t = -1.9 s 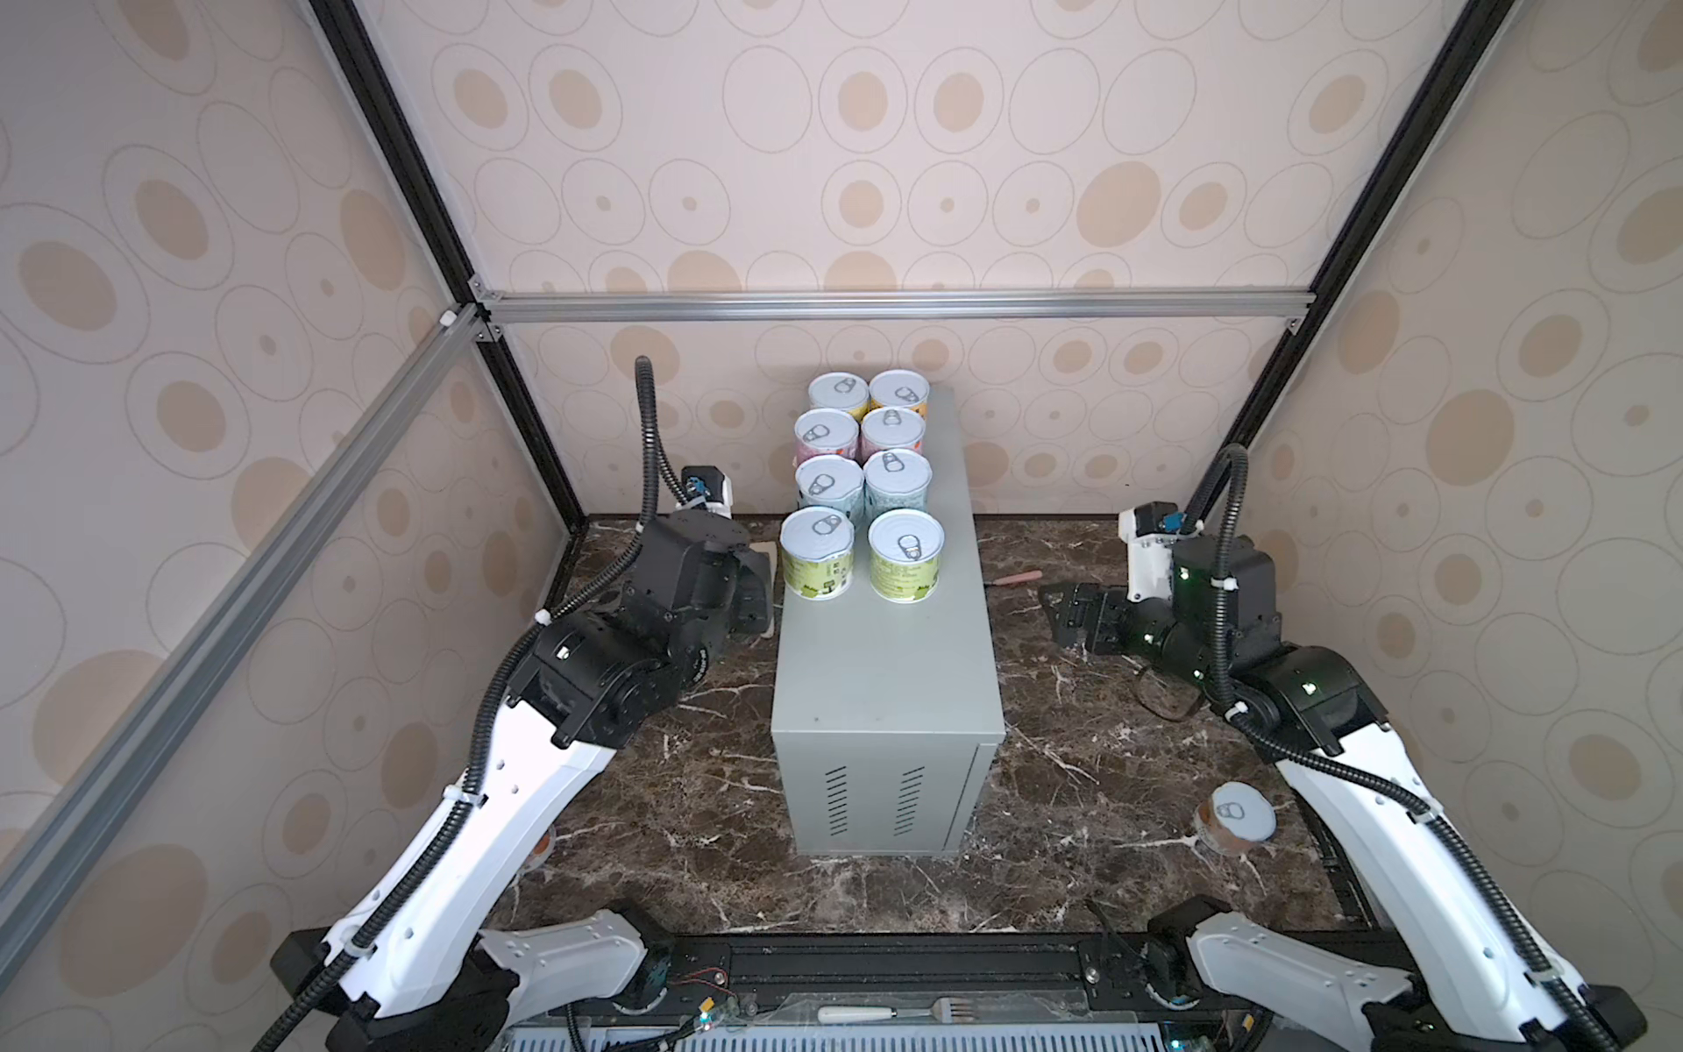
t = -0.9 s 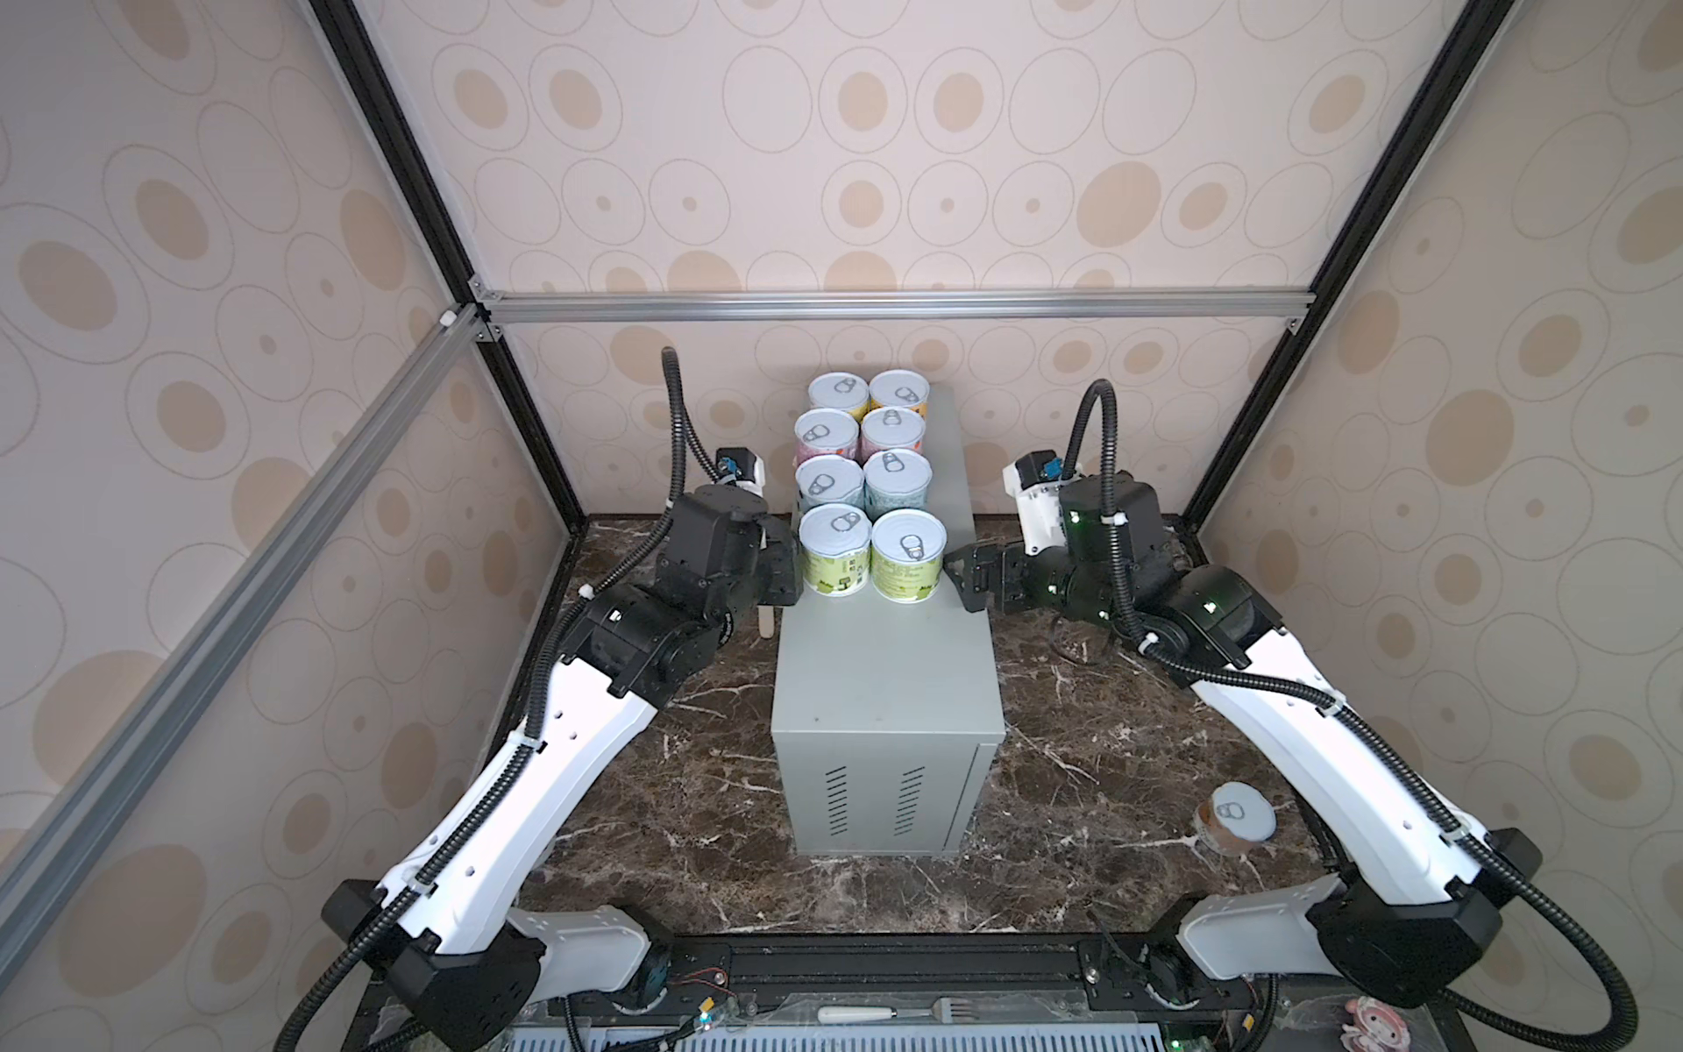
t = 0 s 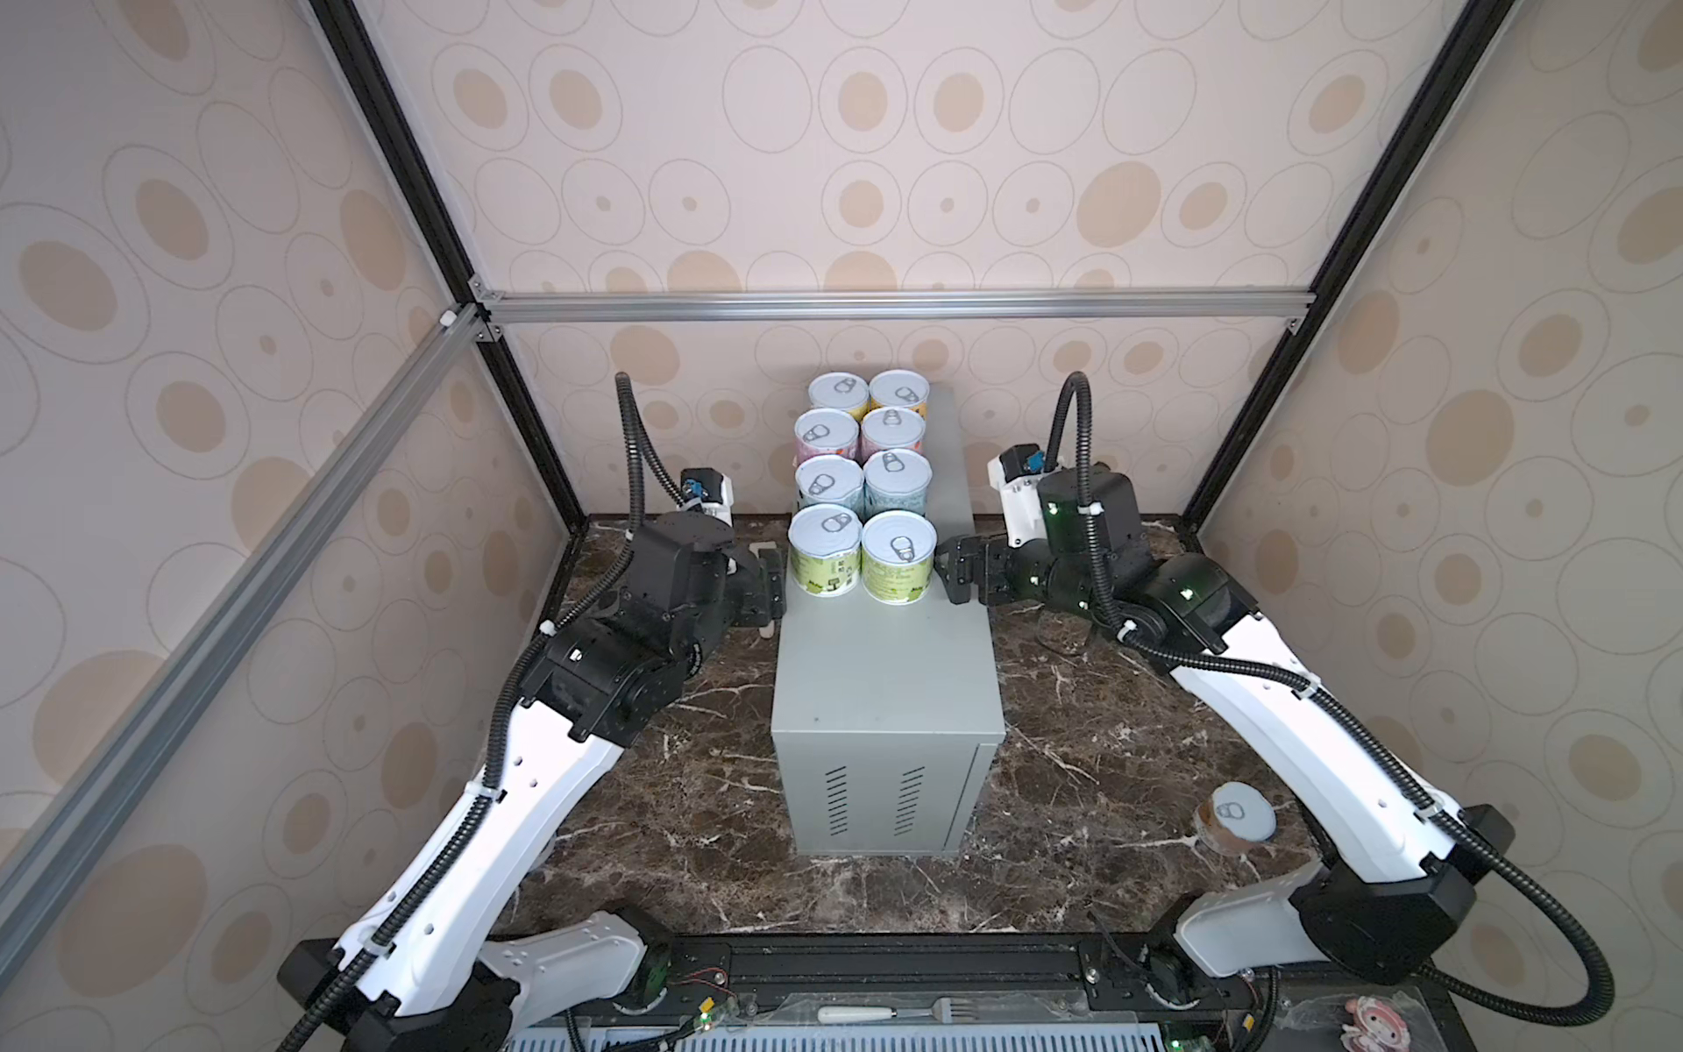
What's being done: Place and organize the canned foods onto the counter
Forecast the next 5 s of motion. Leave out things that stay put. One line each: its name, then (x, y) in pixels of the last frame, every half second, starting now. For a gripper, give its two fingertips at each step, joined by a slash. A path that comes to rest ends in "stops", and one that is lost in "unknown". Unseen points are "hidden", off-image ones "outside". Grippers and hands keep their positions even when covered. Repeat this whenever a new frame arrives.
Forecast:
orange-label can: (1233, 818) (1233, 818) (1233, 818) (1233, 818) (1233, 818) hidden hidden (1233, 818) (1233, 818) (1228, 813) (1209, 793)
robot's left gripper: (710, 555)/(776, 555) (646, 576)/(732, 567) (632, 650)/(707, 631) (661, 673)/(731, 656) (677, 677)/(744, 662) (682, 684)/(749, 670) stops
robot's right gripper: (928, 551)/(996, 538) (1004, 553)/(1087, 544) (1098, 645)/(1177, 662) (1112, 690)/(1184, 724) (1178, 727)/(1243, 784) (1229, 793)/(1277, 867) (1218, 787)/(1260, 860) (1210, 783)/(1253, 851) (1213, 787)/(1255, 852) (1202, 782)/(1248, 844) (1193, 770)/(1234, 817)

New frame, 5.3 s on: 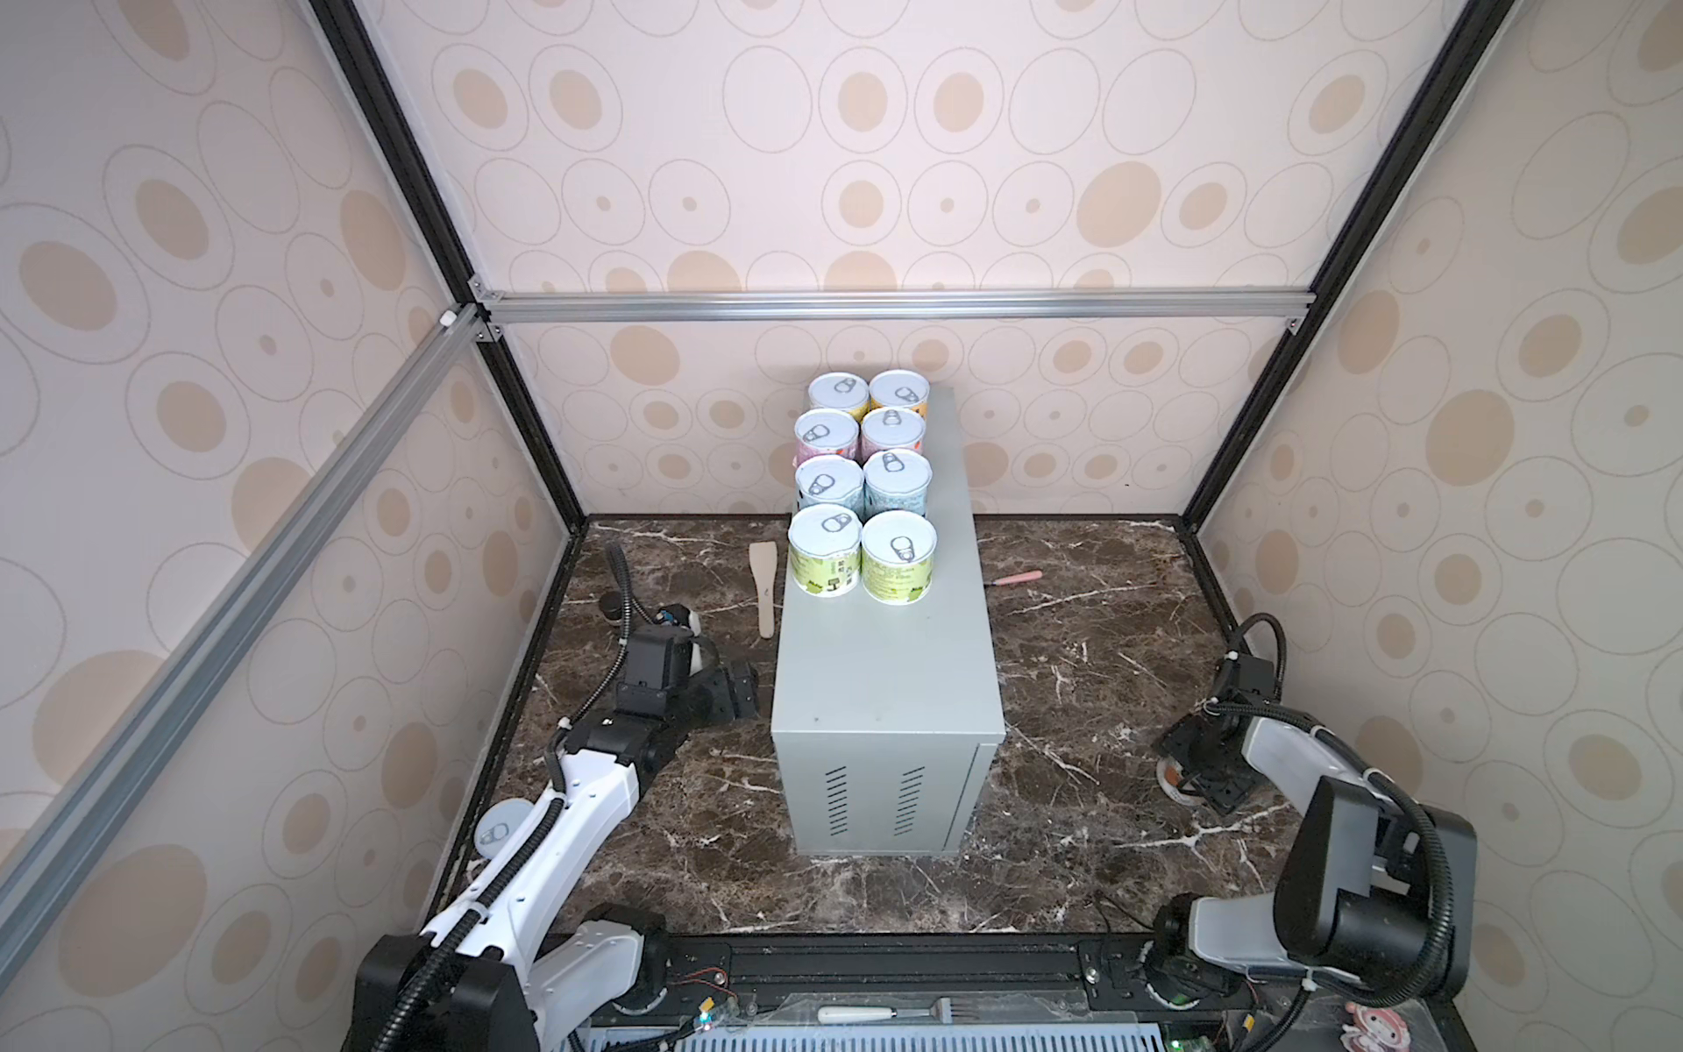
orange-label can: (1191, 776) (1154, 752) (1115, 700) (1094, 652) (1074, 630) (1017, 627) (950, 628) (916, 630) stops
robot's left gripper: (688, 689)/(754, 676) (688, 687)/(753, 675) (688, 687)/(753, 675) (685, 683)/(751, 669) (668, 655)/(738, 640) (658, 654)/(730, 639) (660, 660)/(732, 646) (665, 665)/(736, 653) (668, 677)/(738, 665) stops
robot's right gripper: (1172, 755)/(1212, 795) (1129, 735)/(1171, 767) (1085, 683)/(1133, 700) (1081, 631)/(1135, 639) (1037, 632)/(1092, 622) (974, 632)/(1029, 603) (901, 647)/(954, 610) (875, 657)/(927, 618) (864, 653)/(916, 615) (849, 663)/(912, 615) (847, 657)/(906, 612)

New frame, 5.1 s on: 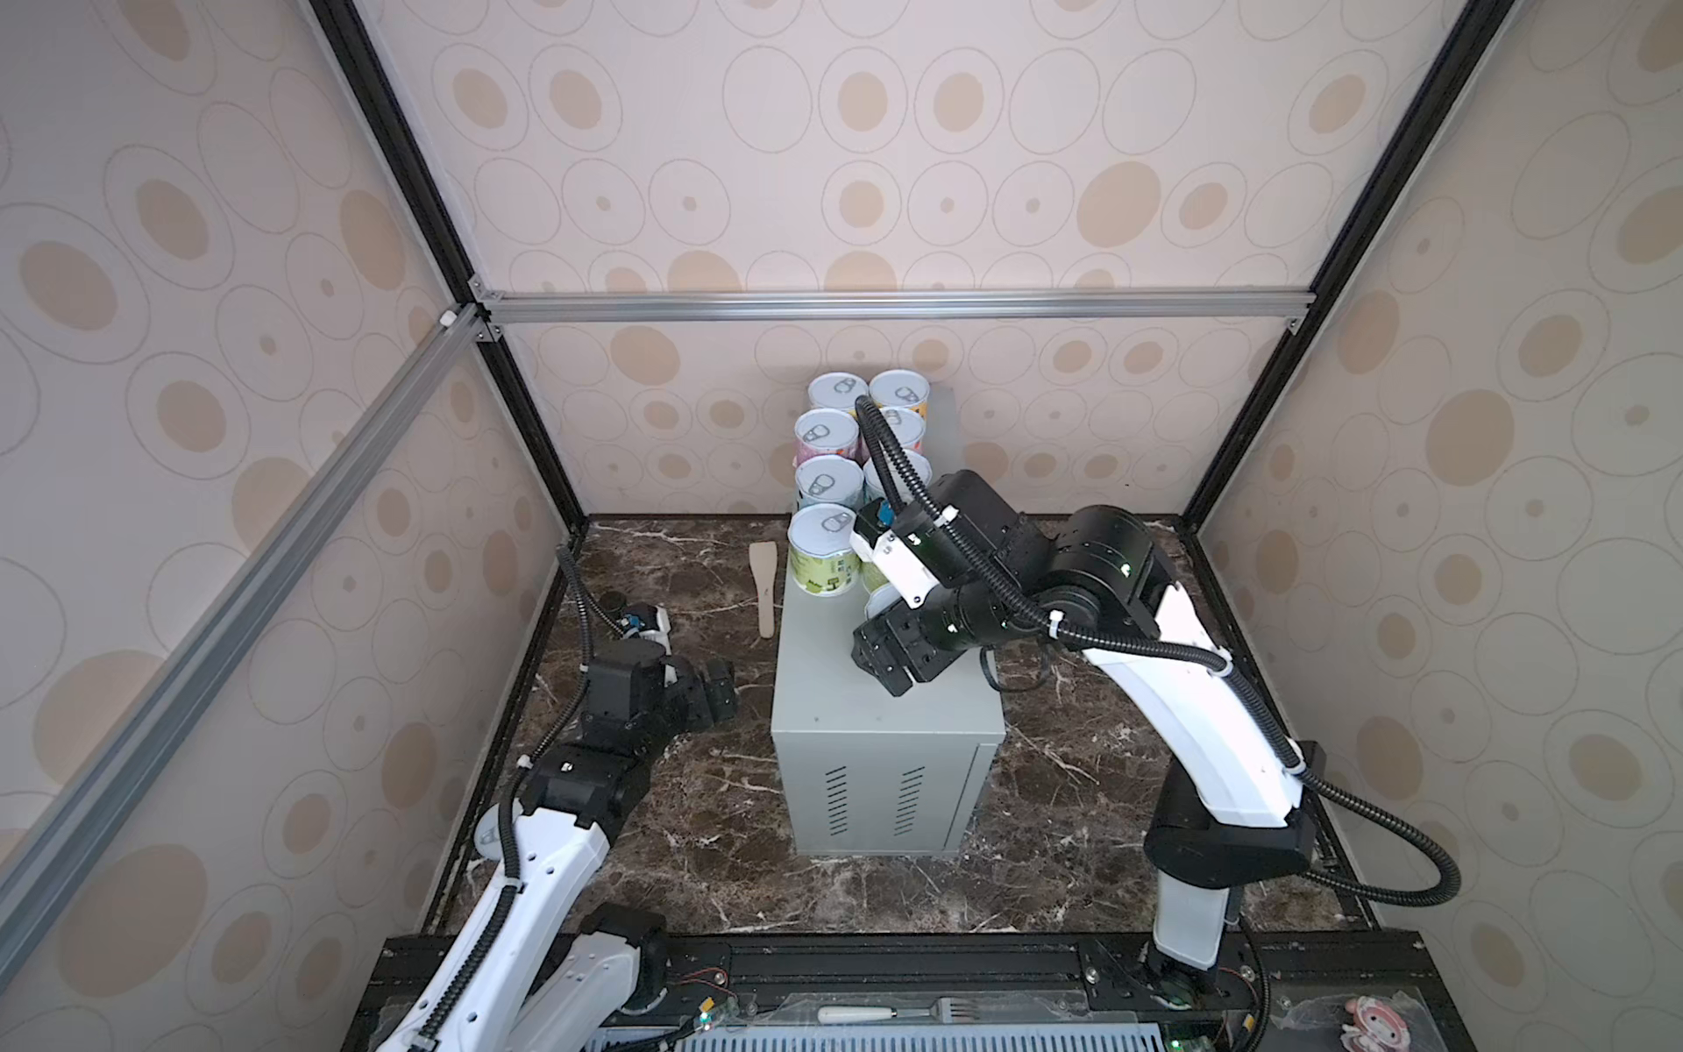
robot's left gripper: (658, 680)/(730, 668) (647, 677)/(719, 659) (617, 646)/(695, 623) (612, 653)/(691, 630) (612, 668)/(688, 643) (563, 705)/(633, 661) (511, 797)/(564, 732) (492, 844)/(530, 770) (498, 865)/(527, 790) (505, 878)/(528, 805) (511, 872)/(528, 815)
robot's right gripper: (846, 658)/(907, 611) (869, 642)/(939, 588) (972, 627)/(1049, 582) (1054, 613)/(1129, 613) (1037, 650)/(1093, 670) (1015, 666)/(1065, 689) (1008, 663)/(1053, 689) (1005, 664)/(1049, 690) (1003, 669)/(1048, 695) stops

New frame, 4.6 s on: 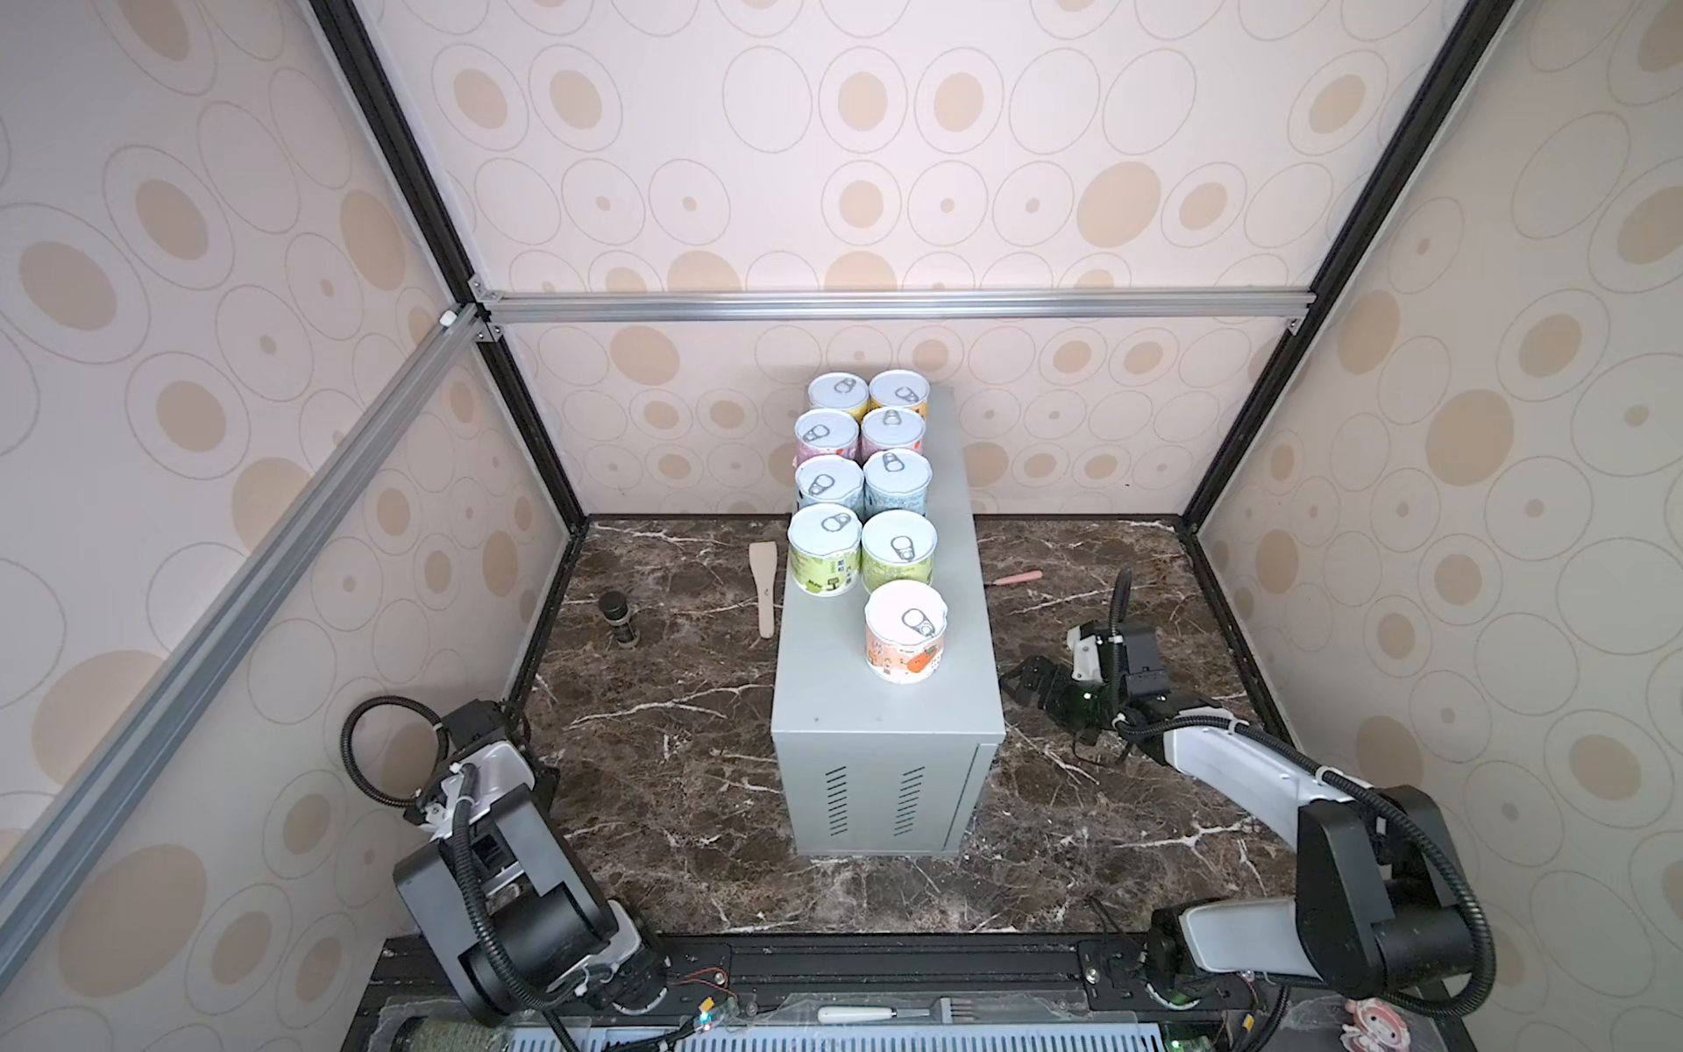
orange-label can: hidden hidden hidden (550, 702) (589, 640) (629, 619) (661, 601) (695, 577) (692, 592) (710, 603) (749, 606)
robot's left gripper: (506, 879)/(529, 809) (510, 869)/(527, 815) (501, 849)/(526, 794) (523, 730)/(563, 687) (557, 645)/(609, 616) (602, 622)/(660, 604) (636, 587)/(696, 574) (669, 567)/(732, 559) (668, 586)/(733, 577) (686, 607)/(751, 599) (714, 609)/(779, 604)

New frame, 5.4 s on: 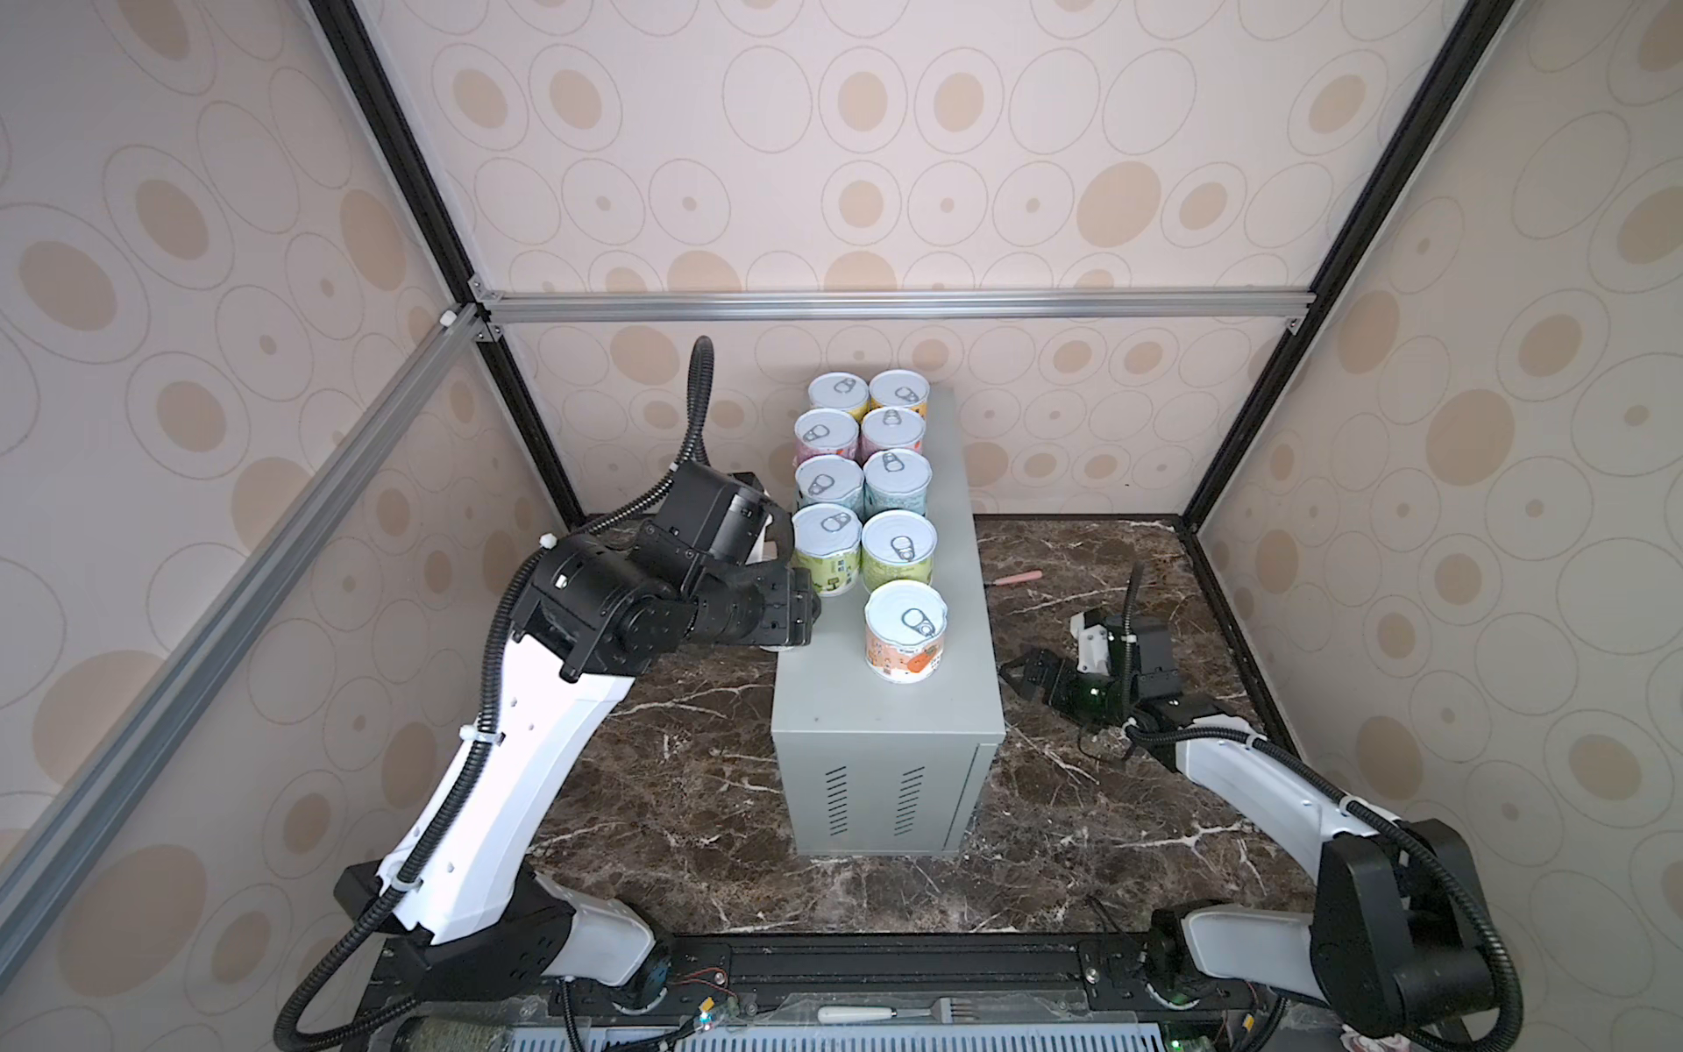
orange-label can: (781, 608) (810, 615) (815, 610) stops
robot's left gripper: (751, 608)/(816, 609) (777, 611)/(843, 616) (783, 604)/(851, 609) (780, 589)/(859, 593) (779, 569)/(856, 571) (713, 567)/(780, 566) (706, 616)/(754, 615) (728, 620)/(769, 620) stops
robot's right gripper: (1001, 667)/(1046, 690) (1000, 669)/(1045, 692) (1000, 669)/(1045, 692) (1002, 669)/(1047, 691) (1017, 664)/(1061, 681) (1047, 636)/(1096, 645) (1013, 648)/(1057, 630) (955, 674)/(998, 629) (916, 662)/(963, 617) (908, 646)/(957, 607) (903, 633)/(947, 601)

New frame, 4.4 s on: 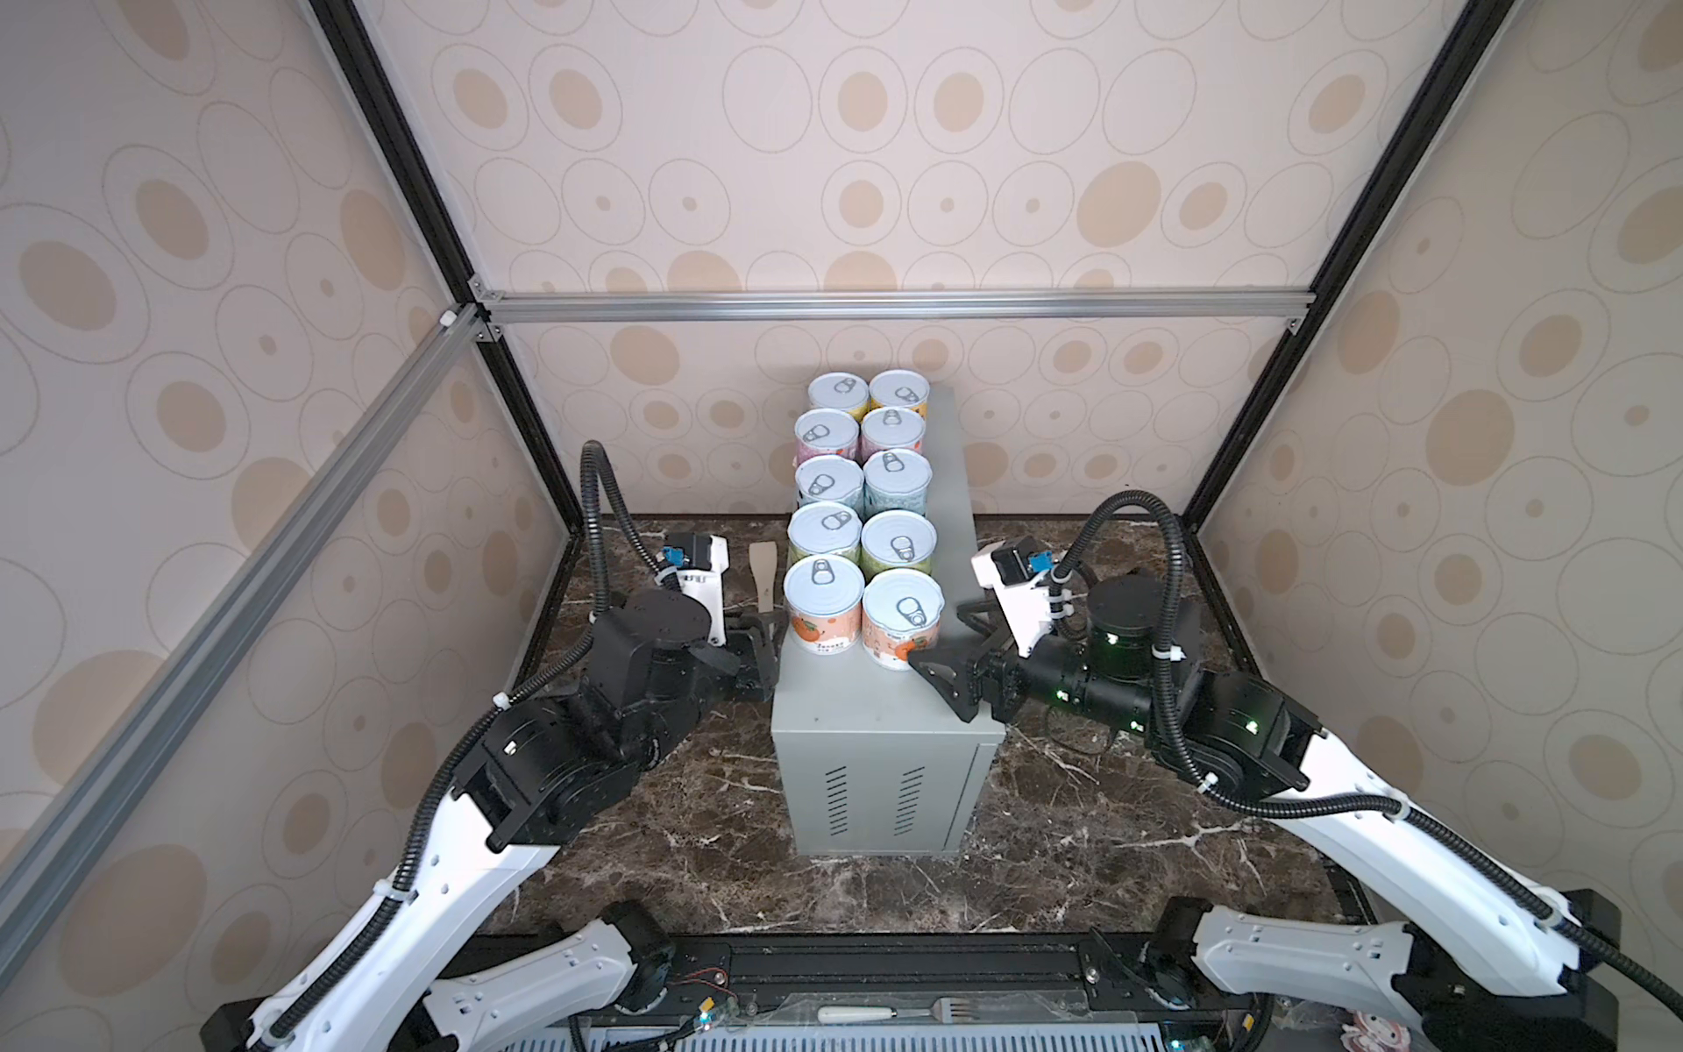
robot's left gripper: (745, 617)/(785, 618) (741, 622)/(781, 623) (741, 620)/(781, 622) (726, 615)/(775, 615) (672, 622)/(760, 614) (605, 661)/(683, 634) (579, 711)/(647, 670) (556, 687)/(626, 646) (611, 662)/(680, 645) (632, 639)/(703, 636) (642, 663)/(711, 664)
robot's right gripper: (904, 653)/(953, 610) (905, 635)/(949, 603) (902, 632)/(948, 599) (933, 633)/(990, 595) (1006, 614)/(1086, 596) (1079, 657)/(1157, 666) (1065, 665)/(1140, 669) (1087, 652)/(1161, 662) (1107, 655)/(1177, 671) (1089, 666)/(1159, 676) (1065, 676)/(1133, 676)

